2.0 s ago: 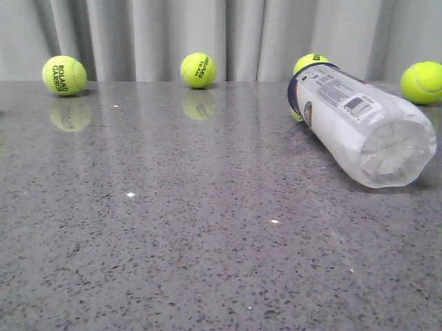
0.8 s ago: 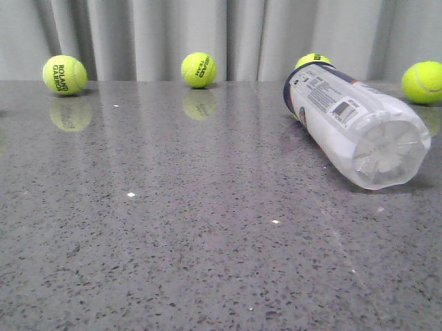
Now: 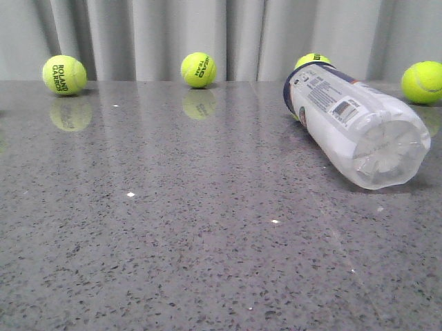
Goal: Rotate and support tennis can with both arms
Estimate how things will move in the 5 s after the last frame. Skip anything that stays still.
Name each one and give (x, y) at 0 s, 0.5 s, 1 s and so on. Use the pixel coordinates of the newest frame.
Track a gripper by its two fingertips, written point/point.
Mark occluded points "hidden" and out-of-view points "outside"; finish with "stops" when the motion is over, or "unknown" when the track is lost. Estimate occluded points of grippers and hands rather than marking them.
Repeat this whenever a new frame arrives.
white tennis ball can: (355, 124) (356, 124) (358, 124) (359, 124) (361, 124) (362, 124) (362, 124) (295, 83) (228, 41) (186, 78) (183, 112)
robot's right gripper: outside outside outside (360, 78)/(417, 89) (343, 135)/(398, 145) (334, 158)/(388, 167) (336, 157)/(385, 165) (311, 83)/(348, 83) (235, 86)/(244, 67) (197, 154)/(198, 127) (194, 175)/(196, 143)

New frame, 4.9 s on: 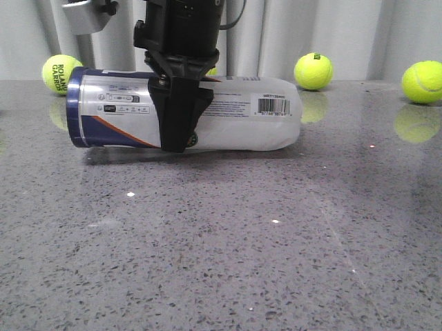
robot's right gripper: (195, 174)/(196, 146) (194, 176)/(196, 143) (204, 144)/(204, 113) (210, 58)/(242, 43) (301, 21)/(302, 21) (421, 17)/(421, 17) outside outside outside stops

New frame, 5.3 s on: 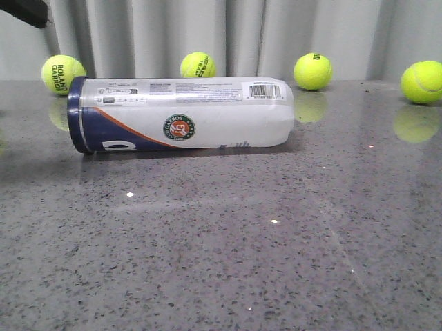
white tennis ball can: (180, 114) (180, 114) (180, 115) (185, 84) (192, 34) (165, 2) (120, 16) (126, 42) (128, 43) (137, 40) (152, 38)
robot's left gripper: (16, 75)/(63, 38) (87, 127)/(124, 92) (139, 135)/(172, 101) (165, 113)/(173, 102) (184, 59)/(187, 54) outside outside outside outside outside outside

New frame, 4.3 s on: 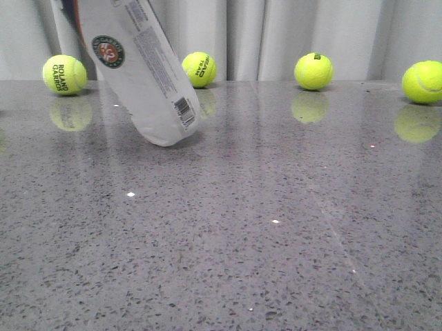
white tennis ball can: (131, 40) (146, 39) (161, 38) (177, 37) stops

